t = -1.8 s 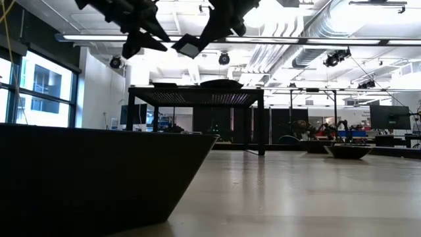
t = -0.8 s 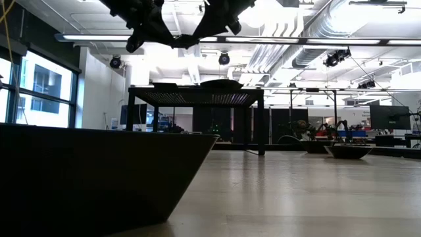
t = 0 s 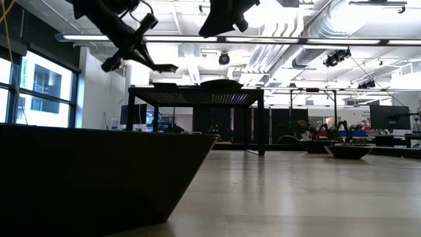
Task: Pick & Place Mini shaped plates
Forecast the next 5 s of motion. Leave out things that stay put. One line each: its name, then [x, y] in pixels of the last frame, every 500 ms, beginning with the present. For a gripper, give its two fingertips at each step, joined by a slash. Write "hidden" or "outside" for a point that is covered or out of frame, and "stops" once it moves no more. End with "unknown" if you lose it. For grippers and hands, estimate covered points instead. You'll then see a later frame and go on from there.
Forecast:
black square mini plate: [164, 68] [165, 76] [165, 81] stops
black curved mini dish: [317, 147] [317, 147] [317, 147] [317, 147] [317, 147] [317, 147] [317, 147] [317, 147] [316, 146] [295, 102] [243, 64]
robot's left gripper: [155, 68]/[155, 68] [156, 77]/[156, 77] [156, 80]/[157, 79] [154, 74]/[159, 69] [161, 51]/[161, 50] [152, 51]/[152, 51] [149, 55]/[149, 55] stops
robot's right gripper: [201, 34]/[203, 36] [200, 33]/[203, 35] [199, 32]/[202, 33] [201, 32]/[204, 34] [236, 38]/[237, 38] [308, 86]/[308, 86] [325, 113]/[327, 113] [329, 137]/[339, 138] [329, 144]/[330, 144] [319, 97]/[319, 97] [246, 53]/[246, 53]

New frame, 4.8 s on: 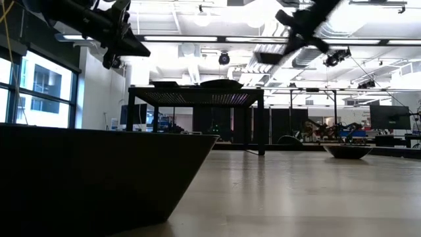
black curved mini dish: [270, 59] [203, 71] [209, 83] [209, 86] stops
robot's left gripper: [150, 54]/[150, 54] [150, 55]/[150, 55] [149, 56]/[149, 56] [147, 60]/[147, 60] [144, 60]/[144, 60] [145, 72]/[145, 72] [148, 104]/[148, 103] [162, 139]/[161, 135] [155, 156]/[154, 154] [153, 148]/[153, 148] [185, 85]/[185, 85]
robot's right gripper: [279, 58]/[279, 58] [214, 69]/[215, 69] [207, 83]/[208, 83] [207, 70]/[210, 73] [203, 37]/[203, 37] [256, 23]/[256, 23] [287, 21]/[287, 21] [291, 17]/[291, 18] stops

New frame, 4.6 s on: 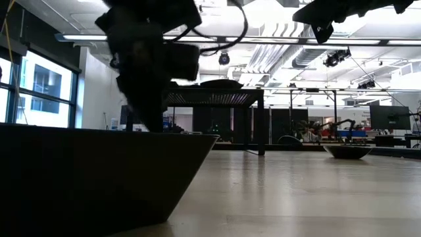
black square mini plate: hidden hidden [185, 56] [173, 73] [171, 78] [168, 80] [166, 82] stops
robot's left gripper: [159, 141]/[159, 141] [188, 68]/[188, 68] [169, 52]/[169, 52] [165, 69]/[165, 69] [161, 74]/[161, 74] [158, 74]/[158, 74] [156, 76]/[160, 72] [170, 44]/[170, 44] [146, 32]/[147, 32] [67, 44]/[65, 39] outside

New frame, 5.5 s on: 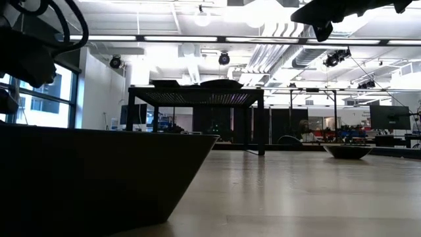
black leaf-shaped mini dish: hidden hidden hidden [195, 127] [212, 144] [219, 152] [219, 152] [219, 153] [219, 153] [211, 134] [232, 33]
robot's left gripper: outside outside [85, 82]/[85, 82] [180, 127]/[180, 127] [201, 137]/[202, 136] [199, 109]/[201, 108] [169, 63]/[169, 63] [123, 40]/[123, 40] [107, 33]/[107, 33] stops
robot's right gripper: [290, 18]/[290, 18] [289, 19]/[289, 19] [289, 19]/[289, 19] [289, 19]/[289, 19] [289, 19]/[289, 19] [289, 20]/[289, 20] [280, 39]/[280, 39] [261, 103]/[267, 109] [233, 145]/[243, 153] [237, 135]/[238, 136] [245, 40]/[245, 40]

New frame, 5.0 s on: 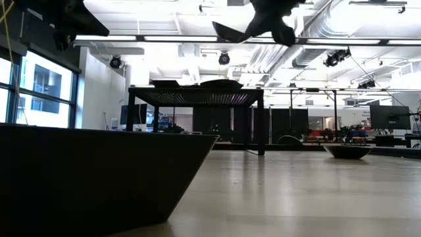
black leaf-shaped mini dish: [232, 33] [229, 60] [226, 81] stops
robot's left gripper: [110, 35]/[110, 35] [109, 36]/[109, 36] [104, 44]/[104, 44] [102, 47]/[102, 47] [110, 44]/[110, 44] [134, 35]/[134, 35] [148, 30]/[148, 30] [148, 32]/[148, 32] [146, 35]/[146, 35] [145, 37]/[145, 37] [145, 38]/[145, 38]
robot's right gripper: [245, 40]/[245, 40] [227, 61]/[227, 61] [224, 78]/[224, 78] [225, 55]/[223, 56] [244, 34]/[244, 35] [335, 67]/[335, 67] outside outside outside outside outside

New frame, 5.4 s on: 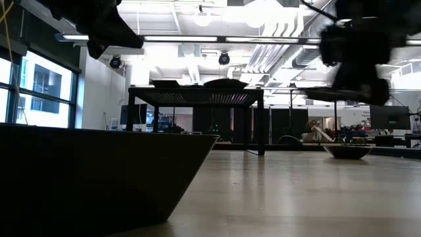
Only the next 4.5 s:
black square mini plate: [327, 94] [212, 122] hidden hidden hidden hidden hidden hidden [163, 71] [164, 78]
robot's left gripper: [142, 45]/[142, 45] [141, 49]/[141, 49] [132, 63]/[132, 63] [130, 77]/[130, 77] [119, 120]/[120, 120] [142, 147]/[151, 143] [144, 154]/[145, 154] [160, 67]/[160, 67] [153, 70]/[153, 70] [159, 80]/[160, 80]
robot's right gripper: [332, 92]/[332, 92] [216, 118]/[216, 118] [175, 133]/[177, 135] [188, 81]/[191, 85] [247, 74]/[247, 74] [280, 54]/[280, 55] [282, 49]/[282, 49] stops

